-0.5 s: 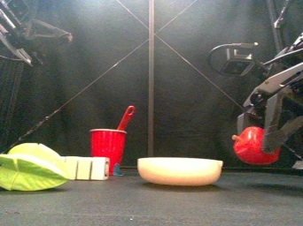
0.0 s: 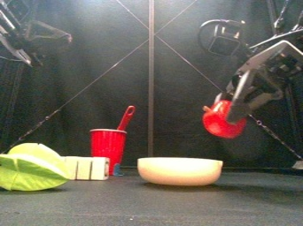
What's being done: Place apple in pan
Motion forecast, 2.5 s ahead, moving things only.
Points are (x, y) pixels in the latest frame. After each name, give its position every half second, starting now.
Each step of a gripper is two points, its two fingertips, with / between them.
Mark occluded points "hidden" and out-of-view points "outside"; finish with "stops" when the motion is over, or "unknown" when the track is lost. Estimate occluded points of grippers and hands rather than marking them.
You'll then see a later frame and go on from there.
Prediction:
red apple: (224, 119) (209, 120) (194, 121) (188, 161) (193, 160) (194, 160)
right gripper: (229, 123)/(213, 117) (211, 122)/(201, 118) (194, 122)/(189, 120) (174, 132)/(177, 134) (172, 128)/(175, 131) (172, 125)/(175, 128)

